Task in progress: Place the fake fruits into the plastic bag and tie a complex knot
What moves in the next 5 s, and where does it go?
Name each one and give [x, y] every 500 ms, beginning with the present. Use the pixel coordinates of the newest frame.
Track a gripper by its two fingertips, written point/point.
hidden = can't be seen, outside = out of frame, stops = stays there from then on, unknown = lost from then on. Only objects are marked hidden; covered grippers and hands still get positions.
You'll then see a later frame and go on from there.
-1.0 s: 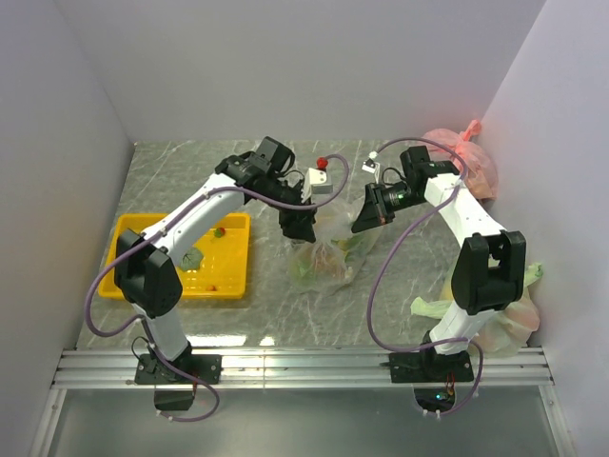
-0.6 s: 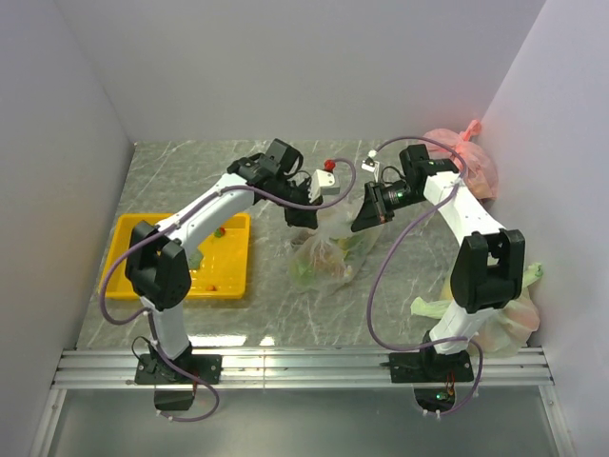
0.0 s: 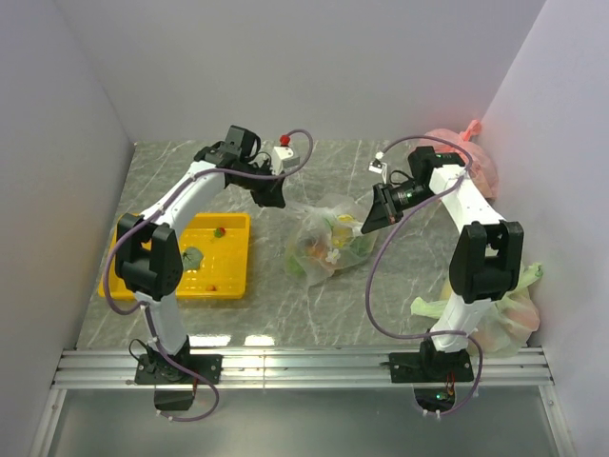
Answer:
clear plastic bag of fake fruits: [328, 240] [335, 230] [336, 230] [337, 231] [337, 232] [337, 232] [338, 225] [337, 219] [334, 220] [326, 221] [319, 221]
robot's left gripper: [284, 205]/[284, 205] [276, 201]/[276, 201] [271, 212]/[271, 212] [261, 165]/[280, 186] [272, 189]/[280, 217] [294, 210]/[295, 218] [282, 209]/[282, 209] [265, 208]/[265, 208] [262, 192]/[262, 192] [254, 204]/[254, 204] [242, 201]/[244, 203]
robot's right gripper: [363, 232]/[363, 232] [385, 223]/[385, 223] [387, 231]/[387, 231] [383, 231]/[399, 220] [375, 253]/[390, 237] [381, 244]/[381, 244] [388, 229]/[388, 229] [386, 229]/[386, 229] [387, 217]/[387, 217] [377, 225]/[377, 225] [380, 228]/[386, 224]

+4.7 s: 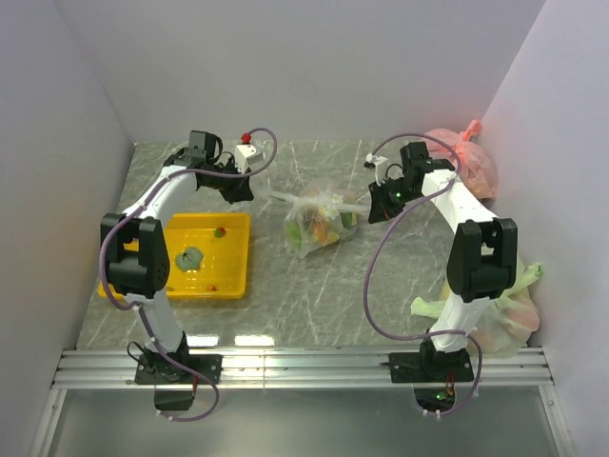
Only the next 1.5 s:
robot's left gripper: [250, 197]/[250, 197] [242, 200]/[255, 217] [243, 141]/[267, 157] [202, 172]/[229, 170]
robot's right gripper: [373, 222]/[373, 222] [382, 237]/[395, 229] [391, 186]/[411, 182] [368, 200]/[387, 199]

